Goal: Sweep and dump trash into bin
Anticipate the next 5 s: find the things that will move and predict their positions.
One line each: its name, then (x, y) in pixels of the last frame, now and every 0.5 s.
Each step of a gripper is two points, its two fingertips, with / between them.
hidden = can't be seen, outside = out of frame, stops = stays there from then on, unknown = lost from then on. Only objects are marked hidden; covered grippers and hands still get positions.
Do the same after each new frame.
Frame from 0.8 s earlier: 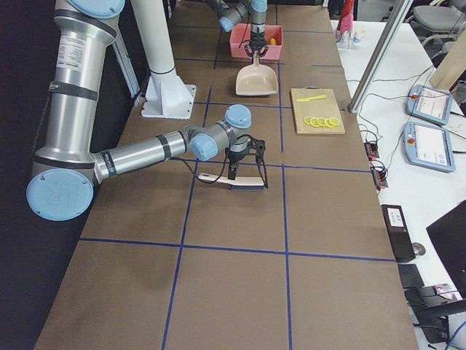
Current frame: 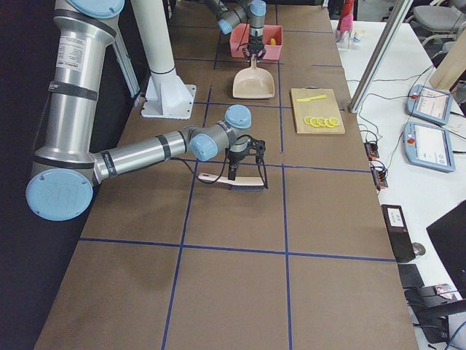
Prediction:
robot's left gripper: (253, 68)/(248, 68) (250, 71)/(245, 70) (255, 69)/(246, 69) (258, 65)/(243, 65) (262, 50)/(248, 54) (270, 30)/(259, 36) (273, 16)/(267, 23) (272, 4)/(270, 10) (266, 1)/(264, 6) outside/(263, 0) outside
robot's right gripper: (236, 161)/(232, 179) (236, 160)/(232, 179) (236, 160)/(232, 179) (237, 160)/(233, 179) (239, 159)/(236, 178) (243, 156)/(239, 175) (245, 155)/(241, 174) (251, 158)/(247, 177) (256, 168)/(253, 189) (258, 189)/(258, 211) (255, 212)/(256, 236)

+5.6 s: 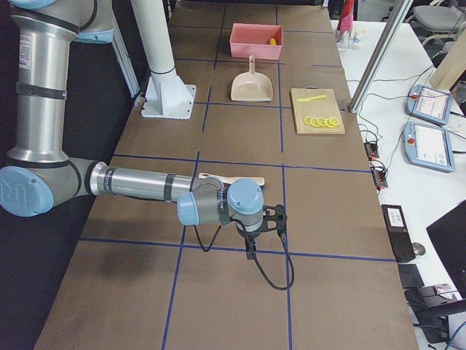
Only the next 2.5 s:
robot's right gripper: (251, 226)/(252, 252) (249, 218)/(247, 244) stops

